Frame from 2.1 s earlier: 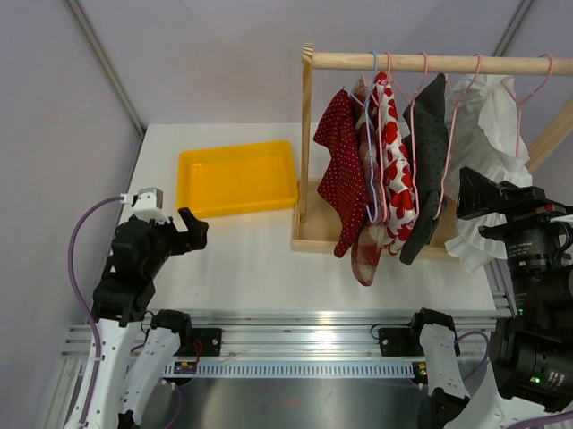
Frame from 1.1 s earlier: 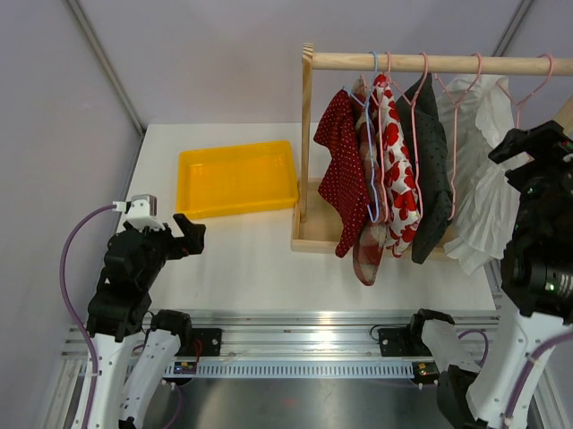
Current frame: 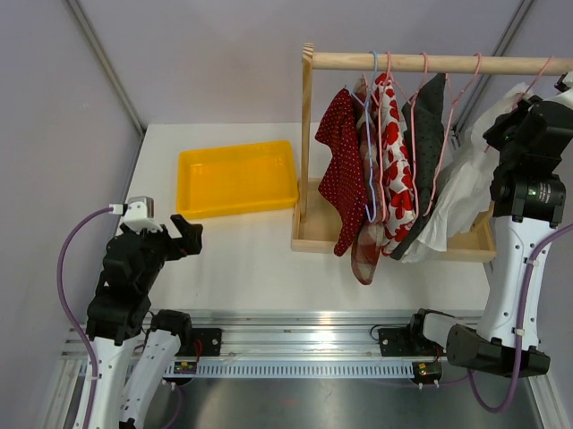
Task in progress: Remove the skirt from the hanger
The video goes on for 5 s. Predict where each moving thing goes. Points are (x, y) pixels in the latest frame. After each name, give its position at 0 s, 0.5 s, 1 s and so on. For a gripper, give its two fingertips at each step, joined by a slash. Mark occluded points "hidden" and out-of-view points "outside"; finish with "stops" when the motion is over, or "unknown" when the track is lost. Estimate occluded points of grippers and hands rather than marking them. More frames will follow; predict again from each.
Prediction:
white skirt: (467, 179) (473, 181) (446, 258) (441, 264) (450, 262) (453, 273) (429, 285) (426, 269) (426, 262) (433, 258) (420, 252)
dark grey dotted skirt: (422, 163) (427, 175) (422, 174) (425, 168) (426, 167) (425, 168) (424, 169) (423, 165) (425, 164) (428, 169) (421, 166)
pink wire hanger: (512, 130) (520, 152) (491, 220) (491, 231) (492, 234) (486, 234) (480, 233) (483, 222) (479, 212) (482, 192) (483, 207)
robot's left gripper: (168, 229)/(201, 224) (167, 219)/(200, 214) (229, 170)/(250, 173) (364, 253)/(388, 290) (412, 292)/(436, 330) (392, 329)/(392, 329) (366, 349)/(366, 349) (388, 332)/(389, 332) (405, 323)/(405, 324) (404, 335)/(404, 335) (361, 339)/(361, 339)
robot's right gripper: (503, 119)/(503, 119) (520, 125)/(521, 125) (484, 199)/(484, 199) (482, 208)/(482, 208) (482, 213)/(482, 213) (486, 220)/(486, 220) (475, 226)/(476, 226) (494, 204)/(494, 204) (494, 186)/(494, 186) (492, 165)/(493, 165) (498, 168)/(498, 168)

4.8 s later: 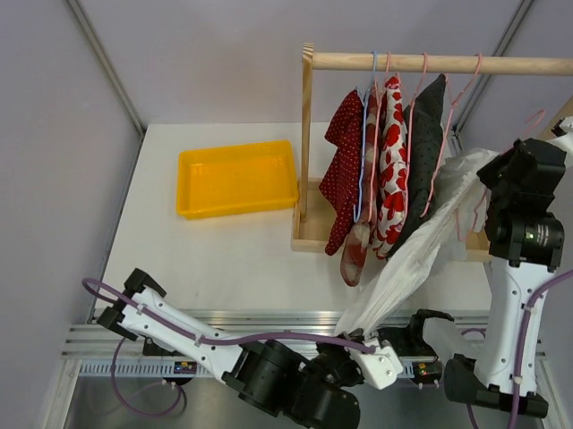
white skirt: (423, 241) (414, 275) (383, 284) (316, 276) (262, 216) (229, 185) (222, 184) stops
dark grey dotted skirt: (420, 164) (423, 170) (419, 171) (423, 172) (424, 166) (424, 169) (426, 175) (424, 166) (427, 177) (431, 184) (432, 193)
pink wire hanger: (488, 183) (471, 259) (470, 263) (505, 179) (501, 143) (502, 131) (507, 133) (512, 138) (528, 134) (525, 136) (515, 136)
pink wire hanger: (446, 132) (446, 134) (444, 132) (447, 134) (448, 129) (449, 130) (450, 135) (449, 131) (454, 136) (463, 139) (473, 155)
robot's left gripper: (362, 333)/(362, 334) (387, 348)/(387, 348) (294, 292)/(294, 292) (224, 235)/(224, 235) (205, 134)/(205, 134) (177, 55)/(177, 56) (203, 133)/(214, 133) (157, 138)/(192, 128) (173, 214)/(207, 211) (174, 216)/(209, 214) (282, 162)/(315, 194)
robot's right gripper: (500, 161)/(500, 161) (479, 221)/(479, 221) (485, 236)/(485, 236) (534, 138)/(534, 138) (522, 86)/(522, 86) (506, 114)/(506, 114) (475, 127)/(506, 151) (501, 131)/(539, 154) (444, 126)/(475, 138) (456, 139)/(456, 139) (464, 153)/(464, 153)

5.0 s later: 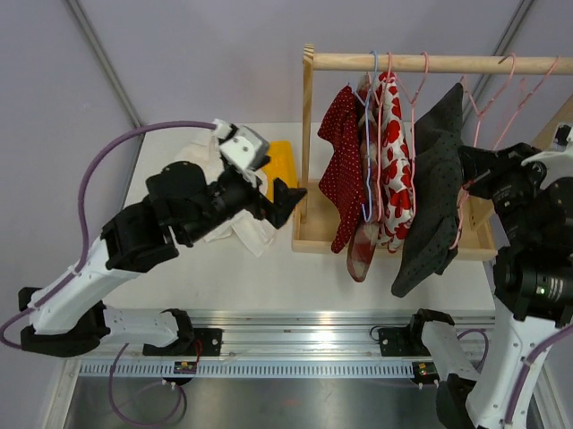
dark grey dotted skirt: (432, 190) (427, 245) (429, 282) (428, 306) (421, 333) (359, 377) (306, 331) (231, 187) (213, 162) (218, 180) (218, 181)
red plaid skirt: (366, 181) (364, 192) (363, 177) (359, 182) (360, 179) (359, 184) (362, 184) stops
pink wire hanger: (473, 152) (474, 218) (490, 269) (492, 281) (490, 262) (525, 220) (485, 196) (474, 152) (465, 136) (463, 138) (469, 135)
robot's left gripper: (272, 159)/(306, 189) (383, 217)/(402, 264) (411, 223)/(427, 274) (418, 278)/(418, 278) (368, 372)/(368, 372) (308, 380)/(308, 380) (272, 286)/(272, 286) (204, 128)/(204, 128) (214, 118)/(215, 118) (207, 157)/(239, 158) (179, 152)/(216, 152)
robot's right gripper: (465, 148)/(465, 148) (460, 227)/(460, 227) (475, 300)/(475, 300) (481, 298)/(481, 298) (505, 277)/(505, 277) (553, 233)/(553, 233) (483, 196)/(483, 196) (474, 140)/(474, 140) (467, 128)/(467, 128) (461, 138)/(461, 138) (461, 131)/(498, 150)

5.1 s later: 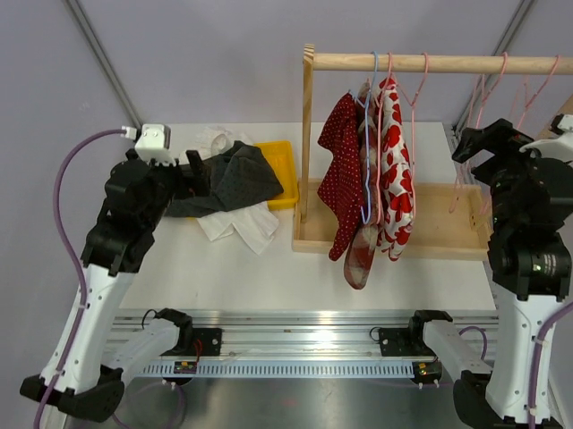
white skirt with red flowers: (394, 169) (393, 164) (402, 171) (416, 180) (419, 213) (414, 241) (417, 272) (383, 316) (318, 340) (315, 330) (294, 308)
red plaid skirt: (365, 185) (365, 180) (366, 184) (368, 182) (369, 182) (368, 183) (365, 184) (363, 171) (361, 149) (365, 197) (366, 192)
dark red polka-dot skirt: (342, 174) (342, 168) (342, 174) (343, 172) (343, 172) (342, 171) (342, 170) (343, 155) (344, 130) (341, 182) (342, 179)
pink wire hanger: (512, 136) (524, 136) (516, 134) (513, 135) (515, 136) (517, 134) (520, 130) (515, 120) (509, 110) (512, 128) (515, 134)
pink wire hanger: (471, 134) (461, 134) (478, 115) (472, 134) (475, 134) (471, 134) (473, 131) (477, 118) (473, 105) (474, 124) (475, 130)
pink wire hanger: (409, 134) (409, 134) (420, 134) (445, 152) (464, 199) (462, 229) (459, 206) (457, 169) (457, 152) (457, 169) (444, 156)
pink wire hanger: (378, 136) (378, 136) (379, 136) (380, 136) (380, 136) (378, 136) (376, 134) (375, 123) (374, 109) (378, 134) (379, 136)
robot's left gripper: (173, 165)/(210, 166) (178, 225)/(212, 226) (178, 224)/(212, 224) (225, 149)/(262, 169) (380, 213)/(399, 260) (426, 253)/(426, 253) (379, 325)/(379, 325) (321, 367)/(321, 368) (301, 369)/(301, 369) (285, 337)/(286, 337) (277, 307)/(277, 307)
robot's right gripper: (468, 131)/(507, 150) (416, 125)/(447, 128) (412, 142)/(412, 142) (437, 134)/(437, 134) (455, 225)/(455, 225) (444, 255)/(444, 255) (457, 227)/(457, 227) (450, 167)/(450, 167) (454, 178)/(454, 178) (450, 185)/(450, 185) (447, 176)/(447, 176)

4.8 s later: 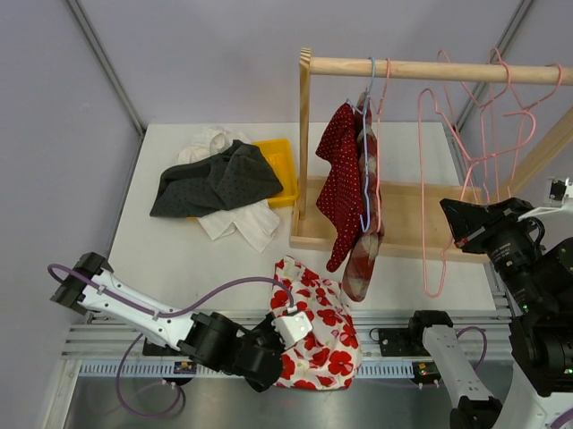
white skirt with red flowers: (315, 329) (269, 282) (220, 209) (209, 185) stops
red plaid skirt: (364, 198) (369, 184) (371, 178) (372, 183) (374, 179) (373, 183) (374, 178) (375, 178) (388, 185) (401, 195) (404, 226)
dark red polka-dot skirt: (341, 184) (343, 172) (344, 167) (344, 173) (345, 170) (345, 174) (345, 169) (345, 168) (350, 173) (353, 180) (339, 176)
pink wire hanger: (512, 139) (517, 129) (520, 131) (520, 135) (512, 130) (522, 133) (524, 134) (531, 141) (525, 141) (519, 142) (518, 143)
pink wire hanger: (452, 179) (434, 129) (438, 126) (441, 137) (427, 124) (426, 108) (418, 120) (418, 105) (425, 120) (432, 134) (425, 136)
pink wire hanger: (379, 143) (380, 128) (381, 128) (382, 133) (383, 131) (382, 134) (383, 132) (385, 131) (401, 137) (418, 147) (433, 185)
robot's left gripper: (286, 334)/(286, 334) (252, 254)/(252, 254) (191, 135)/(191, 135) (217, 150)/(218, 150) (187, 151)/(221, 149) (181, 188)/(215, 188) (180, 186)/(214, 186) (180, 186)/(214, 186) (180, 186)/(214, 186) (229, 157)/(265, 172) (348, 226)/(370, 267)
robot's right gripper: (447, 199)/(447, 199) (435, 120)/(435, 120) (420, 138)/(421, 138) (407, 157)/(434, 166) (399, 147)/(421, 144) (420, 147)/(450, 153) (399, 122)/(415, 123) (379, 122)/(389, 124) (378, 127)/(378, 127) (414, 137)/(414, 137) (430, 177)/(430, 177)

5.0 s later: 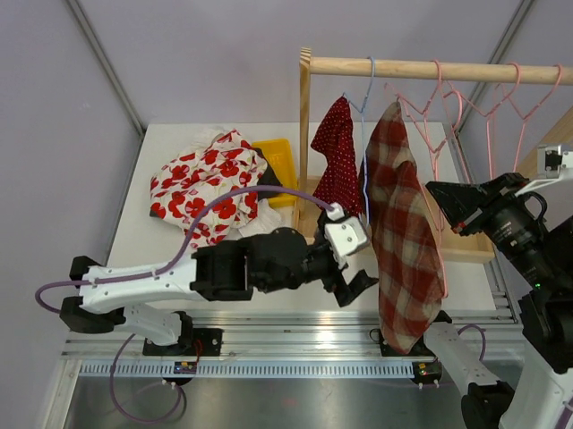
red plaid skirt: (403, 229) (407, 250) (405, 253) (403, 246) (408, 233) (409, 235) (408, 245) (398, 230) (378, 191) (370, 184) (369, 178)
dark red polka-dot skirt: (338, 174) (348, 177) (342, 177) (344, 175) (341, 177) (344, 177) (344, 178) (340, 181) (343, 161) (345, 143) (340, 148)
pink wire hanger: (517, 143) (512, 143) (510, 143) (509, 143) (507, 143) (507, 143) (509, 143) (510, 143) (510, 114) (527, 122) (521, 123)
pink wire hanger: (485, 139) (484, 141) (480, 141) (476, 141) (478, 141) (479, 141) (482, 141) (479, 141) (475, 118) (479, 123) (472, 123)
pink wire hanger: (424, 136) (423, 132) (419, 137) (418, 139) (420, 137) (422, 138) (423, 139) (424, 136) (428, 111) (419, 122) (419, 123)
pink wire hanger: (433, 188) (430, 210) (427, 213) (431, 206) (436, 198) (438, 200) (434, 182) (422, 146) (403, 93) (400, 102) (401, 103)
robot's left gripper: (357, 236)/(378, 278) (389, 250)/(411, 287) (414, 263)/(414, 263) (398, 285)/(418, 336) (418, 323)/(435, 369) (435, 319)/(436, 320) (408, 362)/(408, 363) (376, 360)/(376, 360) (358, 355)/(358, 355) (329, 367)/(329, 367) (291, 339)/(314, 370)
robot's right gripper: (432, 182)/(432, 182) (427, 206)/(427, 206) (423, 210)/(423, 210) (432, 201)/(432, 201) (434, 187)/(434, 187) (439, 192)/(439, 192) (438, 174)/(438, 174) (420, 138)/(420, 138) (400, 88)/(400, 88) (398, 99)/(398, 99) (397, 94)/(397, 94)

